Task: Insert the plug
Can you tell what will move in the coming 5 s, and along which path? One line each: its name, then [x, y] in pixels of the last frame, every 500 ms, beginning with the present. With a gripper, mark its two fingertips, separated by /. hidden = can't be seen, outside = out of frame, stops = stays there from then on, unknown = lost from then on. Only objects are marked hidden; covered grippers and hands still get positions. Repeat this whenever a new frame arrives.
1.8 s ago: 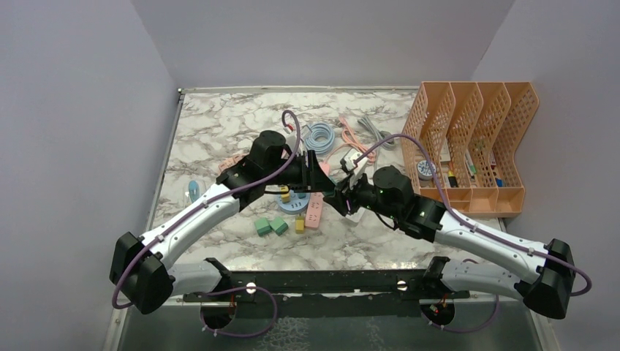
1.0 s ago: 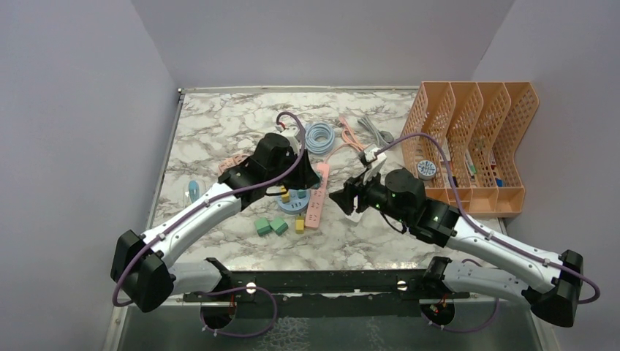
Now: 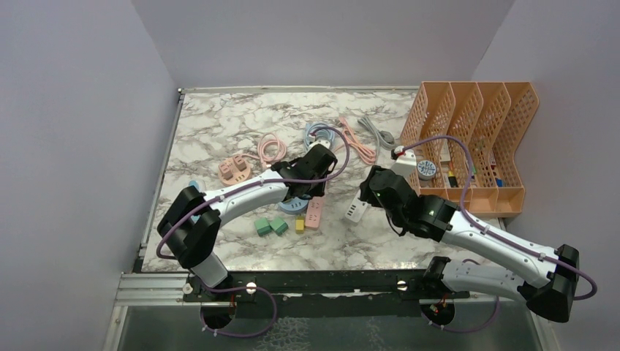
robot's left gripper: [313, 186]/[321, 188] [315, 186]/[322, 189] [312, 187]/[319, 189] [313, 187]/[321, 189] [314, 189]/[321, 191] [315, 189]/[322, 191] [319, 189]/[326, 190] [319, 190]/[327, 192] [319, 193]/[326, 194] [319, 183]/[335, 186] [305, 188]/[323, 190]

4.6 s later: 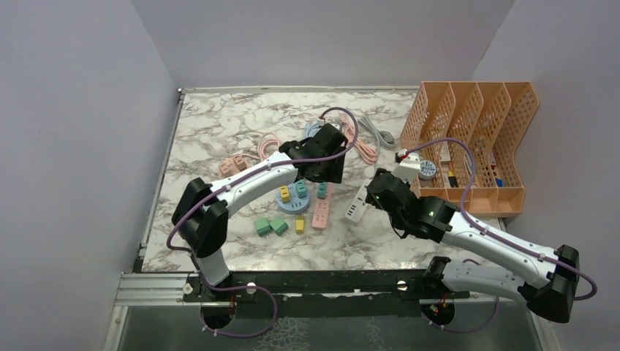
yellow plug adapter: [299, 224] [299, 224] [299, 224] [299, 224] [324, 209] [334, 206] [333, 210] [330, 214] [331, 201] [338, 172] [341, 158]
robot's left gripper: [321, 175]/[339, 178] [295, 204]/[313, 206] [293, 222]/[307, 223] [297, 224]/[305, 225] [322, 206]/[328, 209] [335, 205]/[336, 213] [332, 208]/[331, 218] [329, 214]/[328, 223] [328, 192]/[330, 219] [334, 164]/[336, 188] [339, 152]/[340, 166]
robot's right gripper: [369, 186]/[383, 189] [367, 187]/[381, 190] [365, 190]/[378, 192] [364, 189]/[378, 192] [348, 202]/[360, 196] [342, 211]/[347, 195] [336, 219]/[338, 203] [331, 223]/[331, 213] [331, 212]/[332, 202] [342, 177]/[344, 166] [345, 164]/[346, 153]

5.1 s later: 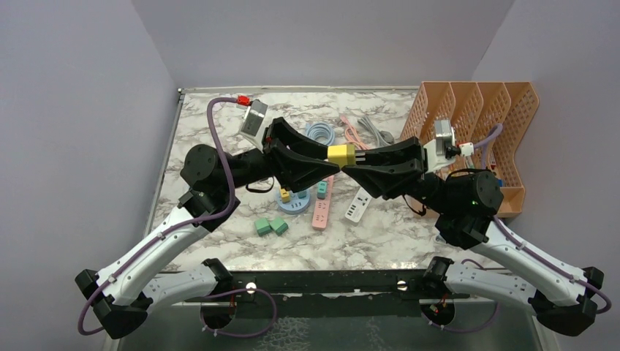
yellow plug adapter: [342, 155] [341, 150] [338, 147] [311, 153] [311, 197] [316, 208] [319, 203] stops
robot's left gripper: [338, 150]/[339, 164] [338, 149]/[338, 157] [333, 140]/[335, 147] [306, 154]/[313, 155] [307, 196]/[314, 197] [313, 207]/[320, 208] [316, 199]/[323, 200] stops
robot's right gripper: [345, 164]/[346, 153] [343, 161]/[344, 151] [341, 159]/[346, 140] [347, 156]/[361, 153] [347, 171]/[364, 174] [359, 183]/[375, 188] [364, 180]/[380, 185] stops

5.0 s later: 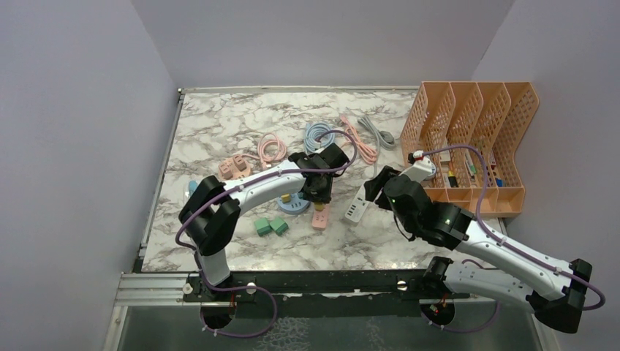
robot's left gripper: [317, 202]/[324, 203] [316, 204]/[324, 206] [317, 205]/[324, 206] [312, 200]/[330, 204] [285, 206]/[302, 207] [271, 229]/[291, 225] [272, 228]/[288, 223] [284, 209]/[296, 204] [297, 187]/[307, 179] [315, 172]/[322, 162] [318, 172]/[325, 162]
robot's right gripper: [367, 182]/[383, 187] [368, 181]/[384, 187] [369, 181]/[385, 186] [370, 181]/[386, 186] [368, 181]/[384, 186] [365, 183]/[381, 187] [365, 183]/[381, 187] [354, 186]/[370, 187] [315, 201]/[328, 189] [317, 175]/[331, 170] [318, 167]/[326, 166]

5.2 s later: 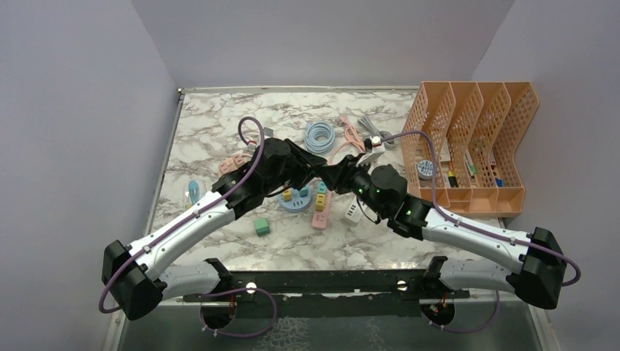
robot's left gripper: [318, 172]/[325, 161] [306, 161]/[327, 149] [313, 142]/[333, 140] [322, 145]/[332, 146] [330, 157]/[334, 157] [329, 159]/[331, 160] [311, 181]/[316, 181] [306, 218]/[312, 218] [308, 217]/[315, 217] stops
robot's right gripper: [318, 166]/[325, 166] [324, 160]/[330, 159] [336, 152]/[338, 150] [337, 156]/[337, 154] [339, 155]/[337, 153] [336, 157]/[335, 155] [341, 162]/[351, 166] [353, 160]/[364, 165] [355, 163]/[366, 168] stops

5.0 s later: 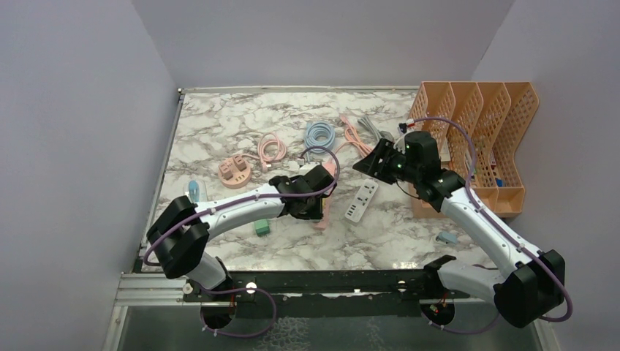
green plug adapter: [262, 226] [262, 226] [262, 226] [262, 226] [262, 226] [262, 226] [262, 226] [263, 227] hidden hidden [339, 175]
robot's left gripper: [312, 216]/[319, 216] [314, 218]/[321, 219] [314, 220]/[321, 221] [315, 218]/[323, 219] [302, 208]/[326, 211] [252, 219]/[277, 210] [250, 230]/[271, 223] [258, 228]/[270, 224] [277, 182]/[289, 180] [323, 174]/[332, 183] [338, 173]/[344, 185]
robot's right gripper: [355, 166]/[366, 171] [358, 166]/[369, 171] [360, 167]/[370, 172] [361, 168]/[371, 173] [362, 169]/[373, 175] [362, 169]/[373, 175] [361, 170]/[372, 176] [361, 170]/[371, 176] [347, 180]/[357, 183] [343, 179]/[352, 178] [344, 181]/[352, 180]

